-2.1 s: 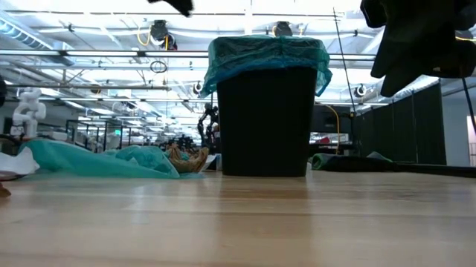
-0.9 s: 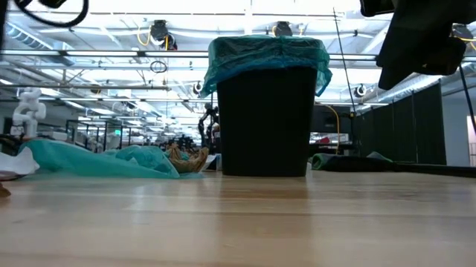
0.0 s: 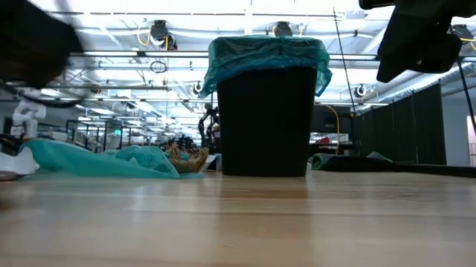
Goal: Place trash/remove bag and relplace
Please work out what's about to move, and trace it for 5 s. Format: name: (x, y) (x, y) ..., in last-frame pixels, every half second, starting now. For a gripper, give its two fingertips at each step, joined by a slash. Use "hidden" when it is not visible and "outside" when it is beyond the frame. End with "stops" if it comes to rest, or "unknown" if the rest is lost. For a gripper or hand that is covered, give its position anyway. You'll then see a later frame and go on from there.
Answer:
crumpled brown paper: (11, 74) (134, 45) hidden (234, 13) (247, 26) hidden hidden hidden hidden hidden hidden
robot's left gripper: outside (135, 56)/(135, 56) outside (235, 10)/(235, 10) (243, 46)/(249, 40) (187, 23)/(193, 17) (115, 25)/(122, 21) outside outside outside outside
robot's right gripper: (380, 56)/(380, 78) (380, 56)/(380, 78) (377, 57)/(378, 79) (374, 55)/(378, 78) (368, 53)/(374, 76) (363, 53)/(369, 76) (364, 53)/(369, 76) (361, 44)/(365, 69) (360, 38)/(364, 64) (365, 35)/(368, 62) (365, 33)/(366, 61)

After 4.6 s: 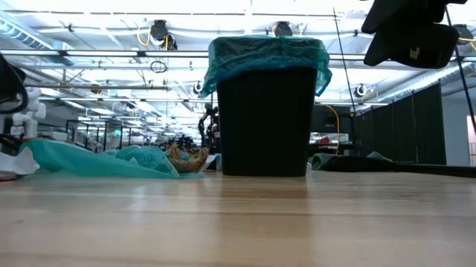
black bin with teal liner: (266, 104) (266, 104) (266, 104) (266, 104) (266, 104) (266, 104) (266, 104) (266, 104) (276, 103) (287, 102) (289, 102)
twisted brown paper: (187, 161) (187, 161) (187, 161) (187, 161) (187, 161) (187, 161) (187, 161) (187, 161) (187, 161) (183, 157) (170, 132)
robot's left gripper: outside outside (206, 1)/(206, 1) outside (242, 26)/(247, 21) (212, 18)/(215, 13) (152, 47)/(153, 43) (161, 102)/(162, 98) (182, 135)/(180, 134) (185, 171)/(184, 174) (206, 159)/(206, 159)
robot's right gripper: (365, 35)/(368, 62) (364, 33)/(366, 61) (365, 33)/(366, 61) (362, 30)/(365, 58) (361, 30)/(364, 59) (360, 31)/(364, 59) (349, 35)/(356, 61) (338, 39)/(348, 65) stops

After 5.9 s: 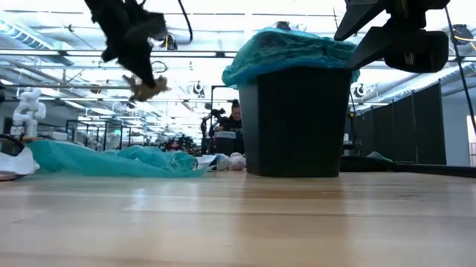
twisted brown paper: (146, 88) (200, 51) (255, 13) hidden hidden hidden hidden hidden hidden hidden hidden
crumpled white wrapper: (13, 165) (13, 165) (13, 165) (13, 165) (13, 165) (13, 165) (13, 165) (20, 168) (58, 177) (107, 177) (107, 177)
robot's left gripper: (155, 85)/(155, 85) outside outside (263, 11)/(267, 3) (166, 20)/(170, 12) (44, 88)/(54, 87) (17, 131)/(32, 128) (3, 172)/(19, 174) (80, 198)/(80, 198) (145, 102)/(145, 101) (117, 102)/(122, 99)
robot's right gripper: (338, 42)/(349, 67) (338, 42)/(348, 67) (337, 41)/(348, 66) (337, 40)/(348, 66) (338, 41)/(347, 66) (338, 40)/(347, 66) (352, 34)/(359, 63) (355, 28)/(361, 59) (354, 26)/(358, 56) (351, 25)/(355, 55) (351, 23)/(354, 54)

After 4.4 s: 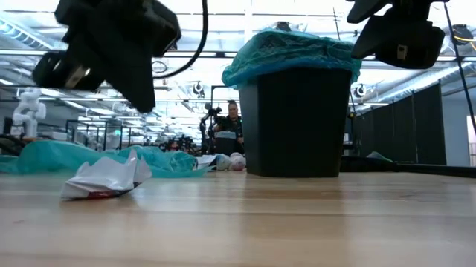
crumpled white wrapper: (107, 177) (107, 177) (107, 177) (122, 181) (125, 108) (182, 21) (245, 8) hidden hidden hidden hidden
robot's left gripper: (146, 111)/(146, 111) (122, 101)/(124, 100) (108, 128)/(127, 119) (67, 215)/(82, 212) (96, 107)/(96, 107) (172, 16)/(172, 16) outside (274, 39)/(277, 35) (262, 26)/(266, 19) (163, 16)/(169, 11) (55, 77)/(65, 77)
robot's right gripper: (352, 25)/(355, 55) (351, 24)/(354, 55) (353, 22)/(355, 53) (360, 18)/(361, 51) (359, 19)/(360, 52) (360, 19)/(360, 52) (357, 19)/(360, 52) (346, 22)/(353, 53) (339, 26)/(347, 55) (340, 26)/(347, 55) (343, 26)/(348, 55)

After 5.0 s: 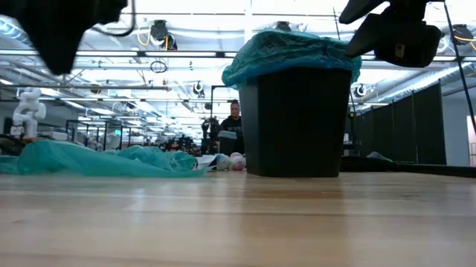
pink paper wad: hidden hidden hidden hidden (56, 168) (55, 168) (55, 168) (55, 168) (103, 135) (150, 101) (212, 17)
robot's left gripper: (55, 77)/(65, 77) outside outside outside (38, 147)/(39, 147) (119, 71)/(119, 71) (128, 94)/(134, 91) (67, 138)/(77, 140) (41, 194)/(47, 199) (163, 96)/(163, 96) (214, 10)/(214, 10)
robot's right gripper: (343, 26)/(348, 55) (356, 21)/(357, 52) (356, 20)/(358, 52) (352, 21)/(356, 52) (343, 27)/(347, 56) stops

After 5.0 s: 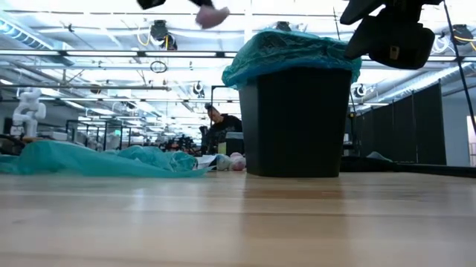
black bin with teal liner: (293, 102) (293, 102) (293, 102) (293, 102) (293, 102) (293, 102) (306, 100) (329, 95) (334, 93) stops
pink paper wad: (212, 17) (245, 22) (273, 28) hidden hidden hidden hidden hidden hidden hidden hidden
robot's left gripper: (214, 10)/(214, 10) (246, 13)/(246, 13) (265, 26)/(268, 22) (258, 28)/(262, 21) (212, 53)/(215, 52) (212, 96)/(214, 95) (241, 110)/(243, 108) (265, 99)/(267, 95) (222, 109)/(224, 106) (225, 114)/(229, 110) (220, 137)/(225, 134)
robot's right gripper: (344, 26)/(347, 55) (331, 31)/(341, 59) (321, 36)/(335, 61) (330, 54)/(345, 75) (372, 78)/(375, 82) (433, 82)/(434, 82) (434, 71)/(434, 71) (431, 70)/(431, 70) (429, 69)/(429, 69) (418, 65)/(418, 65) (402, 65)/(402, 65)

